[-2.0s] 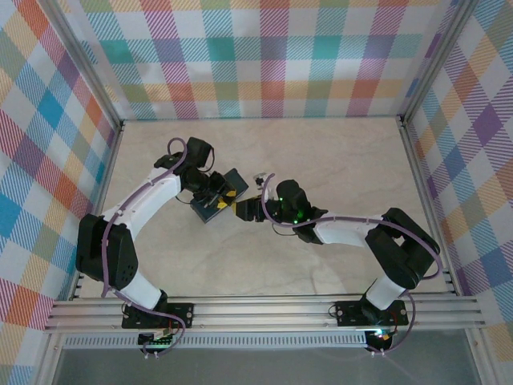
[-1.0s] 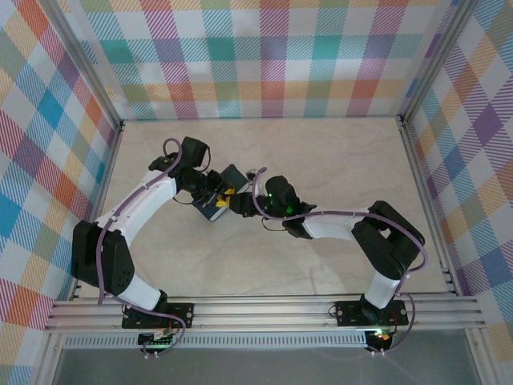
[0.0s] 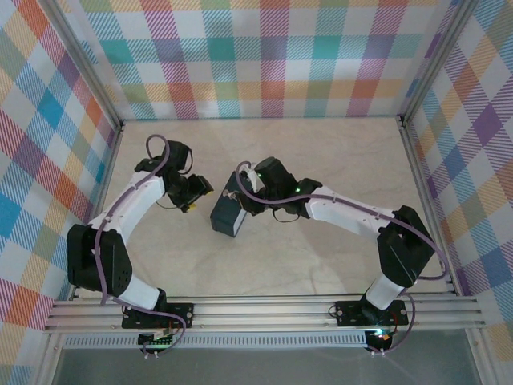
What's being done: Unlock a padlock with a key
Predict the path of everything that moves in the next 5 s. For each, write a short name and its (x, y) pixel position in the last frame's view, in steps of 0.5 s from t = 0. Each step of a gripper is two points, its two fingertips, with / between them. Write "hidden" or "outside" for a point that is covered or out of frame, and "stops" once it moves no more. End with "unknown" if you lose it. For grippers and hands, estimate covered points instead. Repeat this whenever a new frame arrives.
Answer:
dark blue tin box with painted lid: (230, 205) (234, 206) (239, 208) stops
small black padlock: (240, 197) hidden hidden hidden (250, 197) (250, 197) (246, 197) (244, 195) (243, 190) (245, 184) (294, 186)
robot's left gripper: (195, 202)/(209, 192) (204, 210)/(217, 202) (203, 197)/(216, 188) (207, 193)/(219, 183) (210, 182)/(222, 172) (211, 185)/(223, 175) (210, 185)/(222, 175) (210, 186)/(222, 176) (210, 187)/(222, 178) (210, 189)/(222, 179) (201, 186)/(214, 175)
robot's right gripper: (244, 197)/(247, 196) (250, 196)/(252, 194) (256, 197)/(260, 192) (253, 200)/(259, 190) (252, 195)/(262, 185) (255, 190)/(270, 184) (246, 196)/(261, 187) (249, 198)/(259, 191) (250, 193)/(257, 190) (250, 182)/(256, 180) (307, 192)/(314, 192)

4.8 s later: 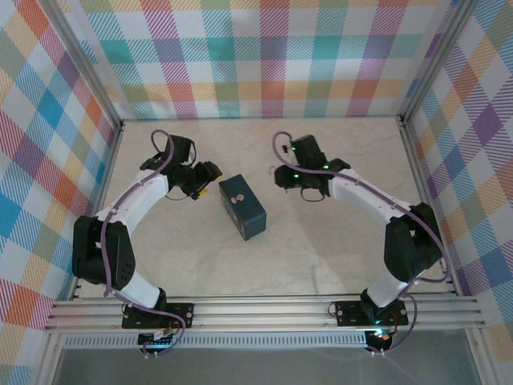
dark blue tin box with painted lid: (243, 207) (243, 207) (243, 207) (243, 206) (247, 193) (250, 179) (253, 169) (253, 170) (259, 173) (262, 175) (261, 178)
small black padlock: (278, 174) (321, 209) hidden hidden hidden hidden (321, 209) stops
robot's left gripper: (206, 187)/(219, 176) (196, 191)/(209, 180) (192, 196)/(206, 185) (191, 200)/(205, 190) (189, 200)/(203, 189) (192, 203)/(205, 193) (218, 199)/(233, 191) (232, 182)/(246, 174) (232, 185)/(245, 178) (232, 186)/(245, 179) (227, 187)/(243, 180)
robot's right gripper: (280, 174)/(287, 173) (320, 206)/(333, 209) (279, 189)/(301, 187) (243, 210)/(268, 199) (241, 215)/(262, 206) (259, 186)/(275, 189) (257, 173)/(269, 179) (256, 173)/(268, 180) (260, 179)/(275, 188) (267, 182)/(285, 191) (274, 184)/(296, 190)

